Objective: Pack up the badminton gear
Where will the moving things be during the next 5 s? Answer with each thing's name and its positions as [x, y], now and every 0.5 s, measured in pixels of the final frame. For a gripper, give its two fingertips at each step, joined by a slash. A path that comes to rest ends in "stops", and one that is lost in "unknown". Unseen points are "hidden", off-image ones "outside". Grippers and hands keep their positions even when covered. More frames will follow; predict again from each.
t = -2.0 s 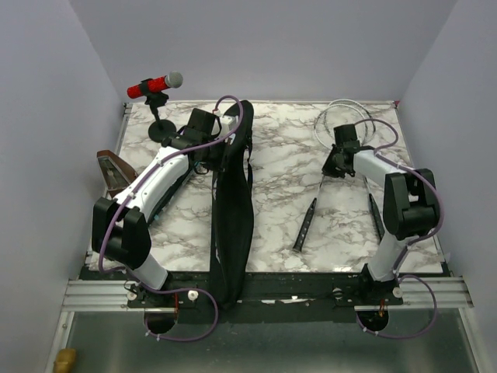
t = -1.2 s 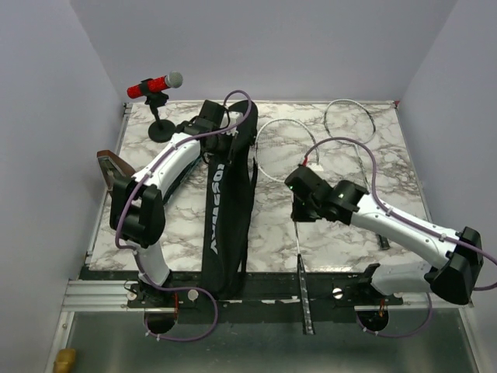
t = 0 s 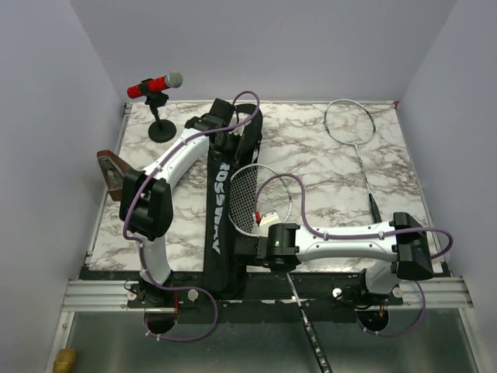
white badminton racket: [286, 268] [269, 260] [249, 225] [248, 218] [247, 213] [246, 208] [245, 210] [243, 209] [239, 205] [236, 203] [238, 207]
robot's left gripper: [238, 166]/[238, 166] [245, 173]/[245, 173] [246, 175]/[246, 175] [247, 178]/[247, 178] [249, 175]/[249, 175] [248, 177]/[248, 177] [248, 177]/[248, 177] [246, 177]/[246, 177] stops
robot's right gripper: [285, 266]/[285, 266] [265, 251]/[265, 251] [248, 219]/[248, 219] [246, 204]/[246, 204] [241, 193]/[244, 193] [245, 205]/[259, 207] [242, 248]/[255, 248] [241, 257]/[243, 256] [239, 249]/[239, 249] [232, 244]/[233, 244] [228, 228]/[238, 229]

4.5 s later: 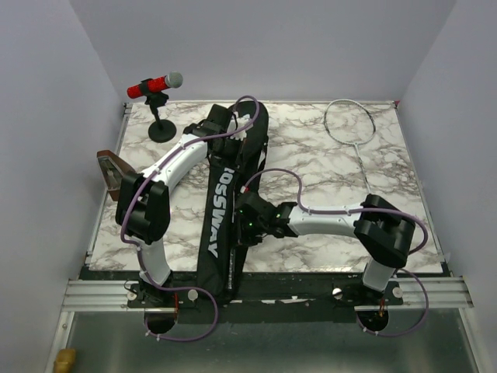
white badminton racket: [362, 168] [362, 168] [362, 168] [362, 168] [362, 168] [355, 169] [321, 182] [310, 202] [308, 211] [301, 250] [298, 270]
robot's right gripper: [232, 245]/[233, 245] [227, 230]/[237, 231] [312, 149]/[327, 161] [351, 163]/[366, 174] [360, 171]/[372, 183] [355, 175]/[358, 177] [320, 187]/[320, 187] [309, 206]/[316, 209] [309, 203]/[309, 203] [295, 235]/[295, 235] [296, 271]/[296, 271]

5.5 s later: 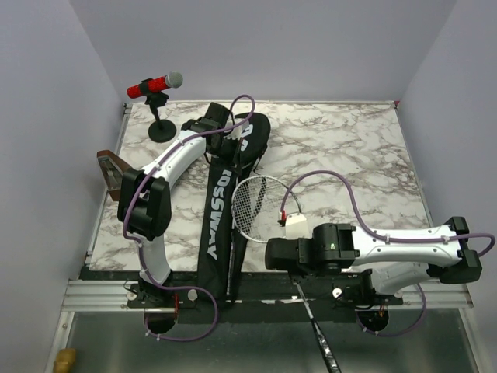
black racket bag: [231, 206] [231, 207] [231, 207] [232, 207] [233, 207] [234, 207] [237, 207] [237, 207] [237, 207] [244, 208] [264, 212]
white badminton racket: [235, 207] [235, 207] [235, 207] [235, 207] [236, 207] [237, 207] [239, 208] [239, 208] [239, 208] [245, 208] [260, 211]
white badminton racket: [295, 278] [286, 272] [270, 260] [254, 232] [242, 212] [239, 208] [241, 209] [241, 209] [241, 209] [247, 209] [261, 213]
robot's right gripper: [294, 276]/[294, 276] [283, 268]/[283, 268] [268, 249]/[268, 249] [255, 226]/[255, 226] [240, 203]/[240, 203] [239, 196]/[239, 196] [235, 194]/[247, 195] [252, 225]/[261, 225] [247, 225]/[256, 226] [256, 214]/[256, 214] [283, 217]/[283, 217]

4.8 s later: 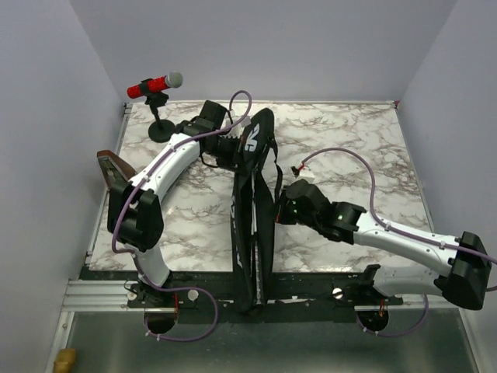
black racket bag: [255, 208] [277, 219] [290, 230] [286, 242] [283, 256] [285, 267] [286, 268] [289, 261] [293, 248] [277, 233] [245, 194]
white badminton racket: [253, 207] [270, 217] [280, 228] [275, 241] [272, 256] [272, 267] [275, 268] [282, 261] [289, 247] [275, 233] [245, 194]
white badminton racket: [255, 208] [271, 219] [280, 231] [276, 245] [273, 259] [273, 271] [276, 271] [282, 264] [288, 250] [275, 235] [245, 197]
black shuttlecock tube: hidden hidden [170, 180] [170, 180] [170, 180] [170, 180] [170, 180] [170, 180] [170, 180] [167, 178] [159, 175]
robot's left gripper: [246, 173]/[246, 173] [244, 185]/[249, 185] [243, 178]/[250, 182] [223, 165]/[228, 193] [224, 161]/[219, 187] [236, 180]/[224, 203] [229, 193]/[217, 214] [220, 191]/[218, 197] [214, 200]/[212, 205] [201, 193]/[200, 198] [186, 189]/[186, 193]
robot's right gripper: [270, 211]/[270, 211] [289, 215]/[289, 215] [290, 216]/[290, 216] [289, 220]/[289, 220] [286, 231]/[286, 231] [282, 241]/[282, 241] [280, 238]/[280, 238] [279, 229]/[279, 229] [287, 220]/[287, 220] [285, 202]/[301, 198] [295, 201]/[314, 197]

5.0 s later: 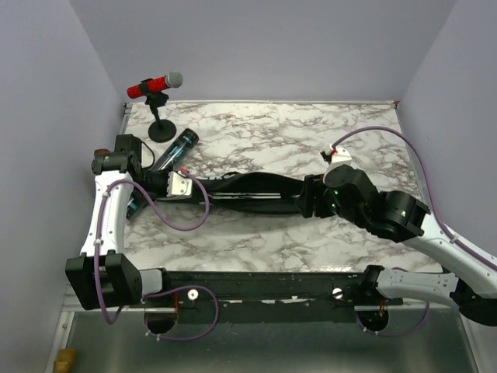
black racket bag: [245, 194] [275, 222] [289, 233] [289, 232] [289, 233] [289, 233] [289, 233] [289, 233] [288, 232] [288, 231] [275, 223]
white badminton racket: [245, 194] [274, 222] [287, 232] [287, 230] [287, 230] [287, 231] [287, 231] [287, 231] [287, 229] [286, 228] [273, 221]
white badminton racket: [245, 197] [274, 226] [287, 235] [287, 233] [287, 234] [287, 235] [287, 235] [287, 235] [287, 234] [286, 233] [273, 225]
robot's left gripper: [186, 189]/[185, 193] [212, 224]/[212, 227] [215, 222]/[214, 225] [215, 224]/[214, 228] [215, 226]/[214, 230] [215, 225]/[214, 228] [214, 224]/[214, 228] [214, 224]/[213, 228] [214, 224]/[213, 227] [214, 221]/[214, 225] [208, 208]/[208, 211]
robot's right gripper: [296, 201]/[315, 197] [247, 216]/[261, 213] [233, 229]/[242, 227] [224, 230]/[232, 228] [221, 228]/[226, 227] [218, 223]/[220, 222] [218, 223]/[222, 222] [221, 226]/[223, 225] [223, 226]/[223, 226] [229, 225]/[229, 225] [250, 219]/[250, 219]

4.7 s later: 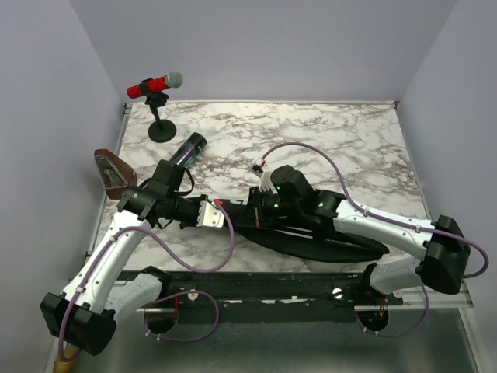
black racket bag: [287, 231] [264, 215] [255, 210] [254, 210] [250, 214] [245, 220] [245, 221] [245, 220] [248, 216] [243, 208] [248, 204]
white badminton racket: [286, 228] [262, 216] [255, 207] hidden hidden hidden hidden hidden hidden hidden hidden
white badminton racket: [286, 232] [262, 219] [255, 209] hidden hidden hidden hidden hidden hidden hidden hidden
robot's left gripper: [213, 218]/[213, 221] [207, 208]/[207, 211] [206, 207]/[206, 211] [205, 207]/[205, 210] [205, 186]/[205, 215] [243, 193]/[236, 225] [269, 219]/[265, 249] [279, 205]/[279, 230] [278, 217]/[278, 217] [266, 213]/[266, 213] [250, 207]/[250, 207]
robot's right gripper: [237, 223]/[237, 223] [262, 217]/[262, 217] [300, 211]/[300, 211] [328, 207]/[328, 207] [321, 221]/[321, 221] [311, 223]/[311, 223] [305, 215]/[305, 215] [301, 214]/[301, 214] [303, 213]/[303, 213] [324, 207]/[324, 207] [338, 197]/[338, 197]

